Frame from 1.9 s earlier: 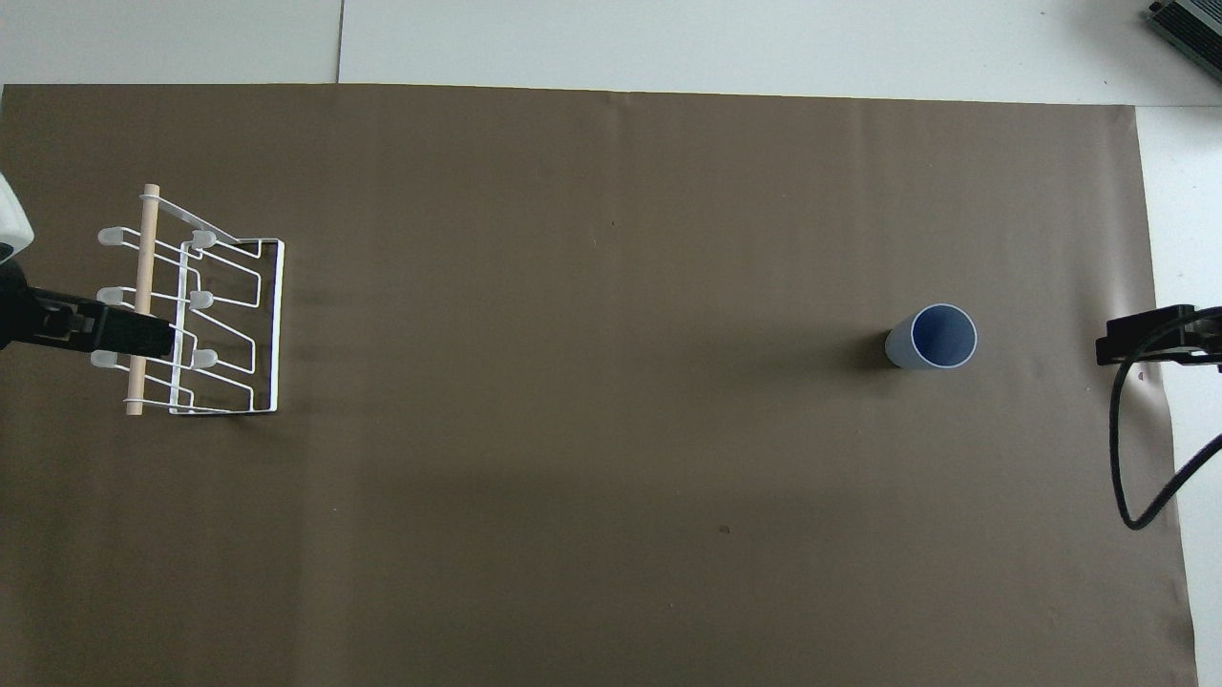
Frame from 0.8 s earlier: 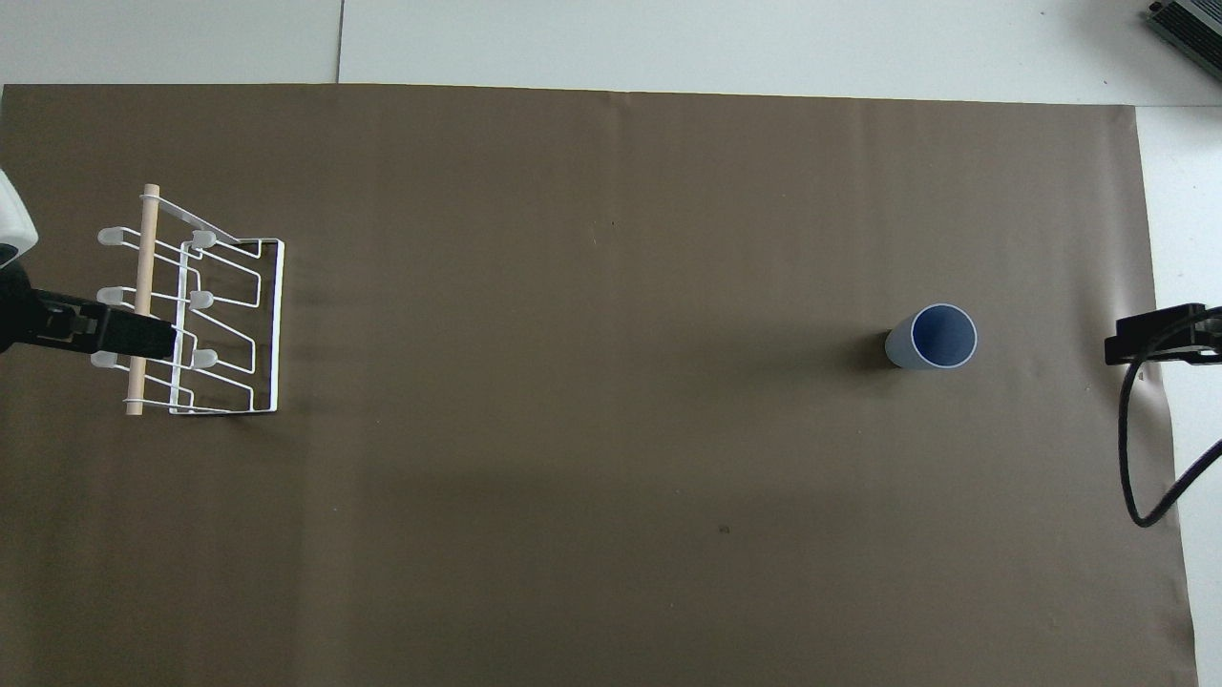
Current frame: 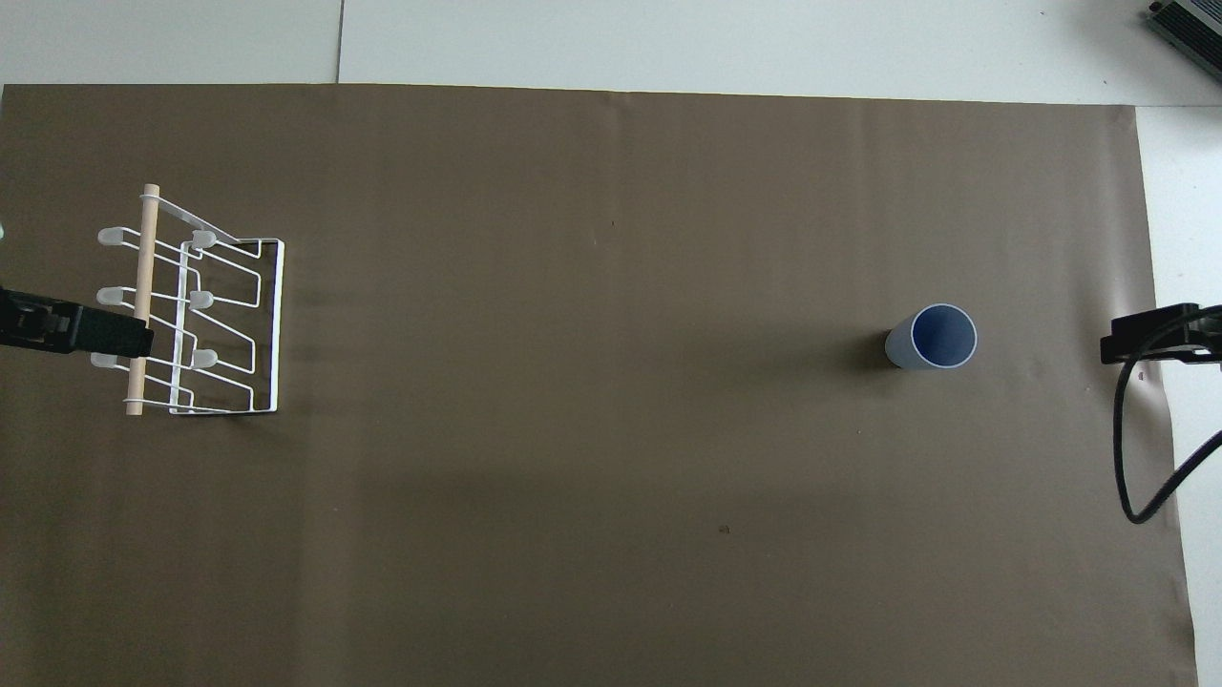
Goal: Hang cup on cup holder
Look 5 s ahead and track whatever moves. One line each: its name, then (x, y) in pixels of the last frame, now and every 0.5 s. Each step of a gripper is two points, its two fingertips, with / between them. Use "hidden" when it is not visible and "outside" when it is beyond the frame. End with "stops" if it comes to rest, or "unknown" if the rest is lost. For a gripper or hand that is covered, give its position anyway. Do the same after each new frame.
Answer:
blue cup: (932, 338) (932, 338) (932, 338) (932, 338) (932, 338) (933, 339) (938, 337) (921, 312) (855, 292) (775, 295) (688, 292)
robot's left gripper: (137, 340)/(25, 326) (137, 341)/(26, 326) (138, 341)/(26, 326) (138, 341)/(26, 326) (138, 341)/(26, 326) (138, 341)/(26, 326) (138, 341)/(26, 326) (138, 341)/(26, 326) (138, 341)/(26, 326) (139, 341)/(27, 326) (222, 318)/(121, 343)
robot's right gripper: outside/(1110, 351) (1190, 335)/(1084, 332) (1104, 314)/(1018, 321) (1040, 318)/(969, 327) (1020, 331)/(953, 340) (987, 340)/(959, 344) (971, 336)/(969, 336) (969, 302)/(966, 303) (902, 291)/(900, 291) (822, 298)/(820, 297) (736, 316)/(735, 315)

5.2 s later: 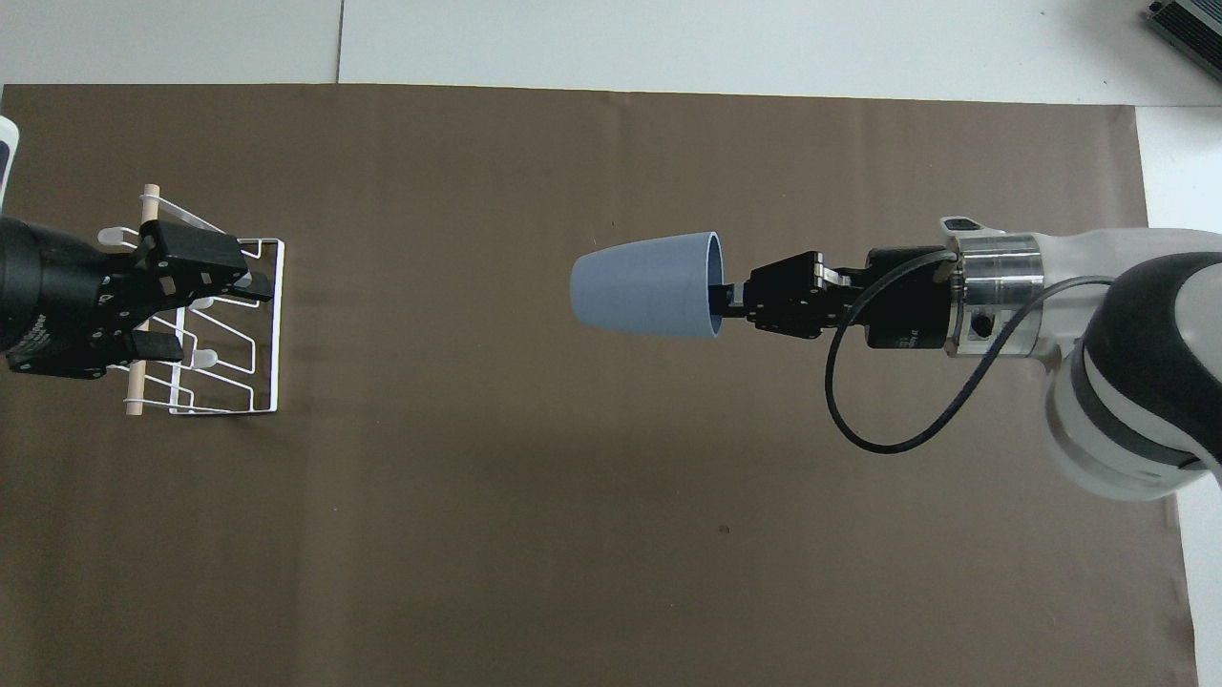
blue cup: (649, 286) (578, 286) (552, 294) (546, 288) (546, 288) (546, 289) (546, 293) (544, 294) (527, 285) (505, 289) (435, 299)
robot's left gripper: (263, 283)/(182, 344) (355, 228)/(318, 337) (422, 211)/(425, 330) (456, 211)/(476, 318) (517, 243)/(534, 351) (517, 248)/(535, 353) (519, 255)/(534, 340) (516, 258)/(531, 343) (492, 249)/(508, 331) (477, 244)/(484, 327) (411, 256)/(395, 328)
robot's right gripper: (689, 300)/(689, 298) (628, 308)/(627, 306) (603, 315)/(602, 313) (597, 314)/(597, 311) (598, 315)/(597, 312) (598, 315)/(597, 313) (597, 318)/(597, 316) (596, 320)/(595, 318) (603, 330)/(597, 304) (676, 351)/(649, 311) (808, 350)/(754, 337)

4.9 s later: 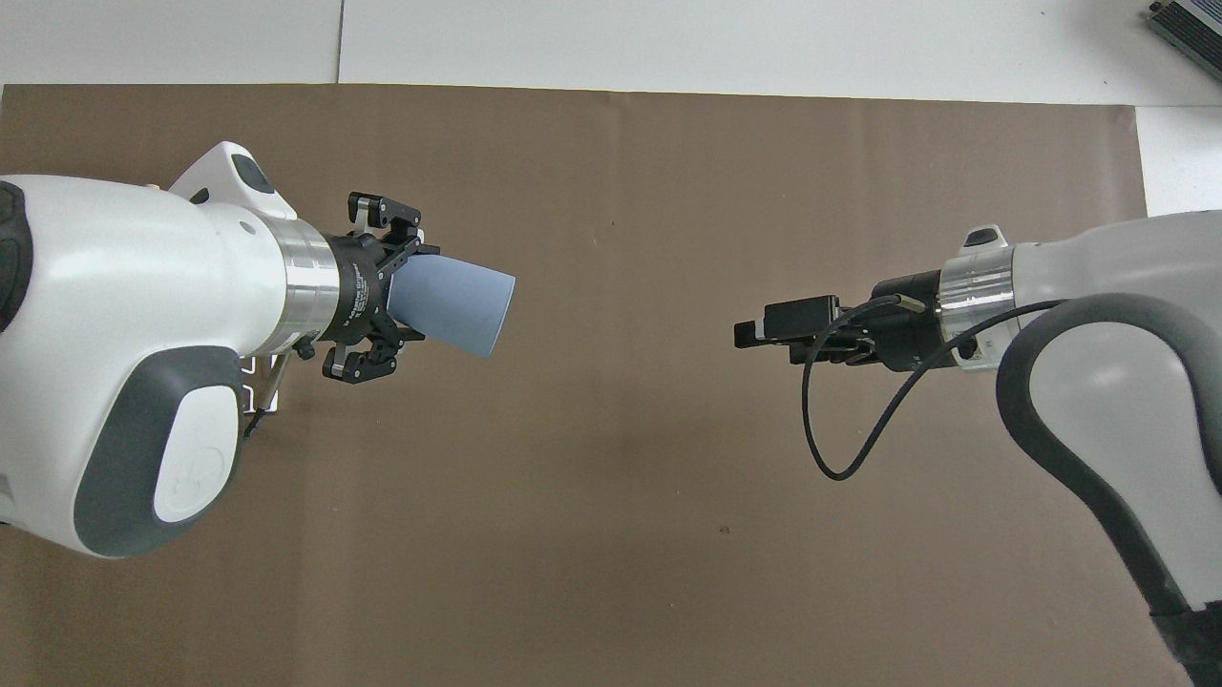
blue cup: (451, 303) (340, 273) (238, 237) (192, 217) (198, 221) (213, 235) (217, 247) (231, 254) (237, 256) hidden (237, 256)
robot's left gripper: (423, 252)/(411, 326) (324, 217)/(292, 280) (210, 178)/(161, 228) (162, 163)/(104, 207) (180, 170)/(123, 210) (207, 194)/(151, 231) (209, 193)/(152, 231) (221, 189)/(150, 234) (320, 206)/(245, 249) (332, 219)/(249, 264) (281, 281)/(180, 302)
robot's right gripper: (791, 351)/(740, 336) (902, 328)/(831, 333) (1013, 290)/(928, 296) (1163, 308)/(1061, 303) (1213, 330)/(1102, 324) outside/(1115, 328) (1217, 340)/(1109, 330) outside/(1119, 331) (1219, 347)/(1112, 333) (1213, 346)/(1106, 333) outside/(1119, 329)

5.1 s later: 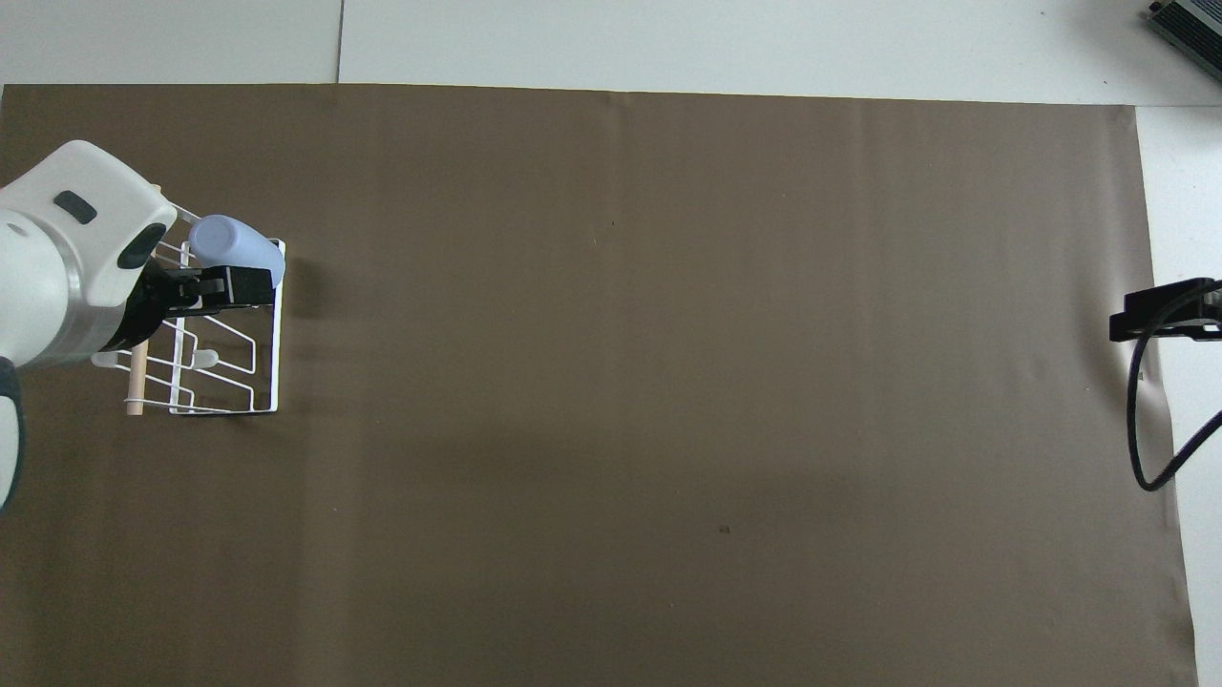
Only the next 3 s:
robot's left gripper: (252, 291)/(148, 302) (202, 300)/(90, 295) (172, 323)/(60, 311) (142, 334)/(32, 324) (124, 343)/(13, 335) (137, 353)/(28, 344) (141, 336)/(31, 325)
robot's right gripper: outside/(1119, 329) outside/(1115, 328) (1217, 345)/(1109, 328) (1215, 345)/(1106, 328) (1209, 338)/(1100, 323) stops

